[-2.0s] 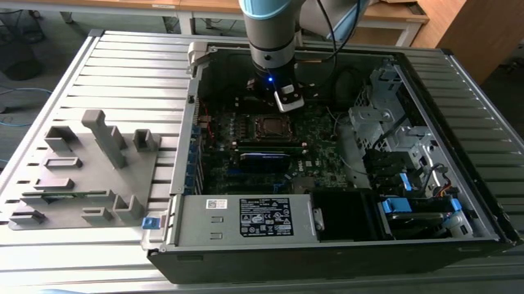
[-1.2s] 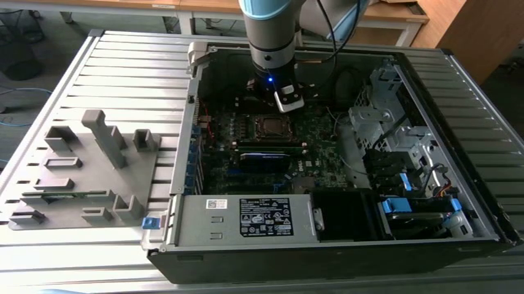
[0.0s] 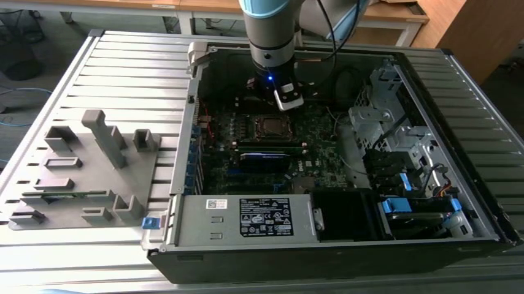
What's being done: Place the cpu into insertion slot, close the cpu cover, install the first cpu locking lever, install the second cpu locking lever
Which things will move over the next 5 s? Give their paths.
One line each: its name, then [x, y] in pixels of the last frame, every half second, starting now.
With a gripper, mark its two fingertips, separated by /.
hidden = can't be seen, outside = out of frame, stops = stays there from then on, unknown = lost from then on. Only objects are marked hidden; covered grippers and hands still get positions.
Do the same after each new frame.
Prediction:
gripper: [279, 107]/[279, 107] [279, 107]/[279, 107] [279, 107]/[279, 107] [279, 106]/[279, 106] [280, 104]/[280, 104] [280, 102]/[280, 102] [280, 101]/[280, 101] [280, 100]/[279, 100] [280, 99]/[279, 99] stops

